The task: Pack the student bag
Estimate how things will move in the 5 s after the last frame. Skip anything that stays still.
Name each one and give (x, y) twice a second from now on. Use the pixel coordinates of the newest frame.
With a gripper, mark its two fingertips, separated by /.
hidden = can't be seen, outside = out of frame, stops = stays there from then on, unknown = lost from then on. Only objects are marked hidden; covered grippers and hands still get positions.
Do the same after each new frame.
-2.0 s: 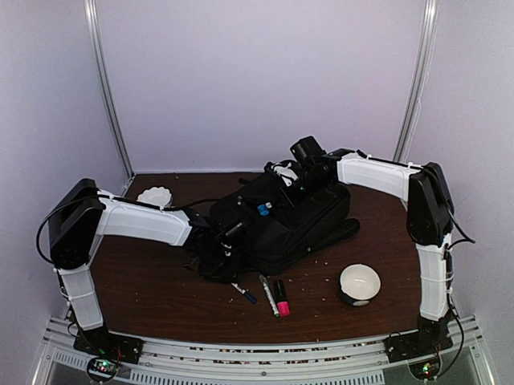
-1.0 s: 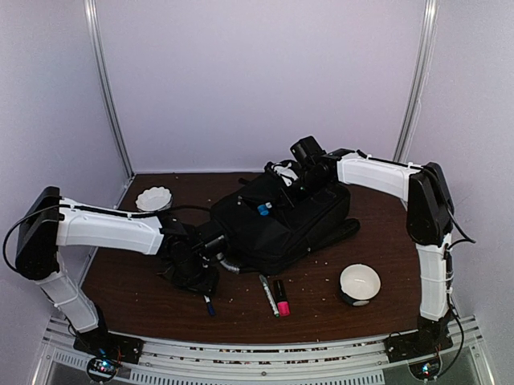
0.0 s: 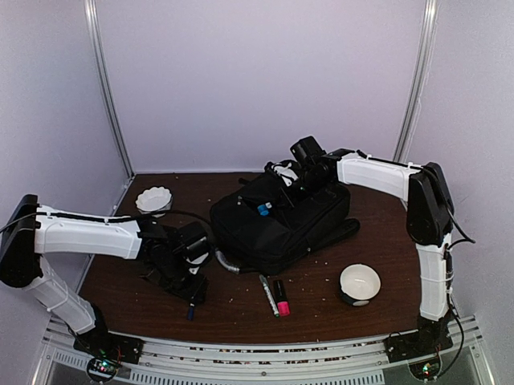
white marker with blue cap: (194, 300) (194, 300) (194, 300) (197, 297) (213, 260) (246, 220) (254, 224) (253, 222) (255, 220) hidden hidden
robot's left gripper: (188, 295)/(203, 301) (185, 303)/(198, 307) (191, 301)/(200, 303) (194, 301)/(196, 302) (211, 257)/(213, 257) (251, 225)/(252, 225) (253, 231)/(254, 230) (249, 230)/(250, 229) (257, 217)/(258, 216) (269, 205)/(270, 204) (275, 204)/(277, 196)

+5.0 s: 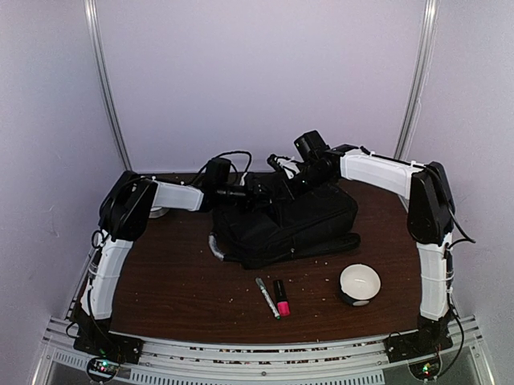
black backpack: (283, 219) (280, 220) (279, 221) (279, 221) (279, 221) (279, 221) (279, 221) (279, 221) (274, 222) (246, 224) (240, 225)
white marker with blue cap: hidden hidden (260, 213) (260, 211) (259, 210) (259, 209) (259, 212) (260, 213) (254, 215) (221, 221) (222, 225)
robot's left gripper: (275, 203)/(278, 195) (264, 209)/(270, 200) (260, 205)/(268, 199) (205, 223)/(218, 219) (221, 239)/(231, 232) (229, 223)/(229, 223) (231, 231)/(231, 231) (233, 237)/(233, 237) (226, 237)/(226, 237) (203, 250)/(203, 249) (222, 269)/(231, 269)
robot's right gripper: (274, 200)/(275, 200) (274, 205)/(274, 205) (269, 209)/(273, 207) (266, 207)/(271, 204) (267, 211)/(272, 207) (278, 216)/(281, 213) (295, 233)/(297, 228) (294, 285)/(295, 276) (297, 280)/(299, 273) (283, 237)/(288, 230) (290, 228)/(296, 221)

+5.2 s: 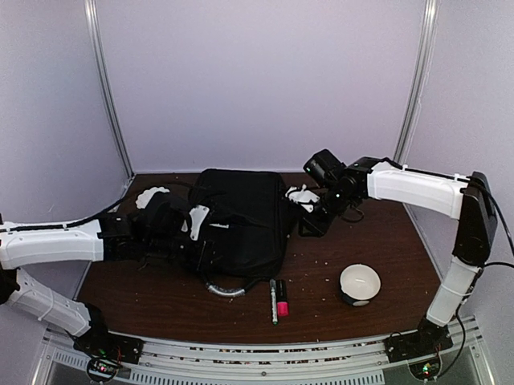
black highlighter with pink cap: (281, 298) (281, 298) (280, 298) (279, 298) (281, 299) (285, 300) (294, 300) (289, 272) (255, 217) (228, 216) (217, 228)
robot's left gripper: (213, 252)/(225, 256) (207, 234)/(224, 243) (217, 228)/(233, 233) (215, 231)/(231, 235) (211, 230)/(227, 235) (210, 230)/(226, 235) (203, 224)/(220, 230) (198, 220)/(212, 232) (171, 218)/(191, 223) (174, 260)/(188, 253) (187, 253)/(193, 248)
robot's right gripper: (300, 235)/(306, 226) (313, 309)/(304, 294) (290, 305)/(281, 294) (286, 305)/(276, 294) (297, 311)/(288, 301) (304, 311)/(296, 299) (305, 308)/(300, 301) (291, 278)/(287, 269) (250, 213)/(251, 205) (229, 222)/(231, 214) (218, 233)/(220, 225)

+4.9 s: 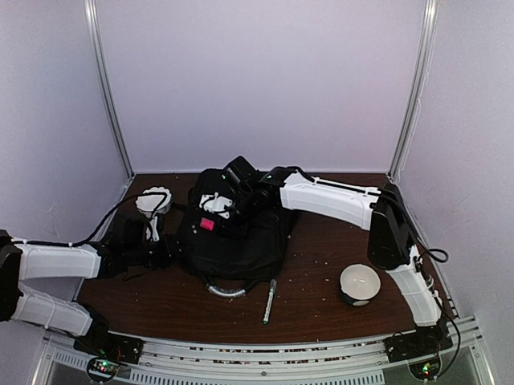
robot's left gripper: (186, 254)/(193, 248) (191, 248)/(191, 248) (188, 241)/(189, 241) (186, 236)/(187, 236) (186, 237)/(186, 237) (186, 238)/(186, 238) (185, 237)/(186, 237) (186, 237)/(186, 237) (187, 237)/(187, 236) (190, 233)/(190, 233) (192, 234)/(192, 234)
robot's right gripper: (219, 233)/(221, 225) (219, 227)/(220, 219) (223, 222)/(224, 213) (229, 220)/(231, 202) (233, 223)/(239, 190) (225, 225)/(232, 194) (226, 205)/(239, 181) (235, 199)/(251, 176) (237, 208)/(249, 186) (279, 265)/(275, 247) (282, 301)/(273, 285)

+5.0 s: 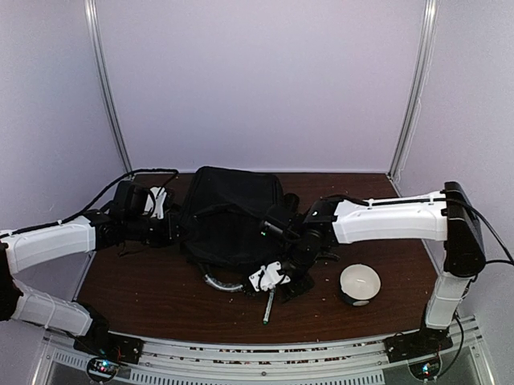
silver marker with green tip: (269, 302) (269, 302) (275, 307) (280, 312) (280, 313) (275, 307) (256, 272) (230, 217) (222, 220) hidden hidden
robot's right gripper: (282, 301)/(273, 284) (276, 304)/(266, 291) (277, 305)/(270, 295) (290, 319)/(285, 308) (283, 317)/(279, 306) (281, 313)/(280, 309) (258, 280)/(258, 277) (227, 211)/(227, 207) (222, 222)/(222, 219) (228, 220)/(228, 217) (230, 221)/(232, 206)

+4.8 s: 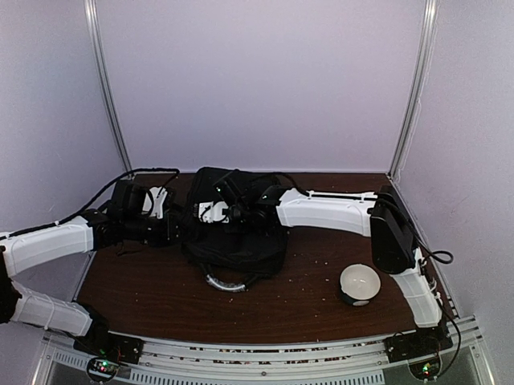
black backpack: (236, 222) (236, 222) (239, 224) (242, 226) (248, 229) (253, 234) (258, 239) (260, 239) (261, 240) (265, 239) (267, 239)
robot's left gripper: (193, 235)/(194, 235) (193, 235)/(194, 235) (196, 237)/(196, 237) (199, 239)/(200, 239) (204, 243)/(204, 242) (203, 247)/(212, 245) (211, 247)/(218, 244) (202, 253)/(212, 249) (211, 256)/(218, 252) (222, 252)/(222, 252) (227, 251)/(227, 251)
robot's right gripper: (229, 216)/(230, 204) (236, 225)/(237, 207) (240, 225)/(244, 202) (244, 214)/(247, 205) (255, 221)/(255, 218) (268, 230)/(268, 226) (274, 243)/(274, 228) (256, 191)/(274, 163) (245, 238)/(252, 232) (236, 255)/(242, 251) (231, 253)/(238, 250)

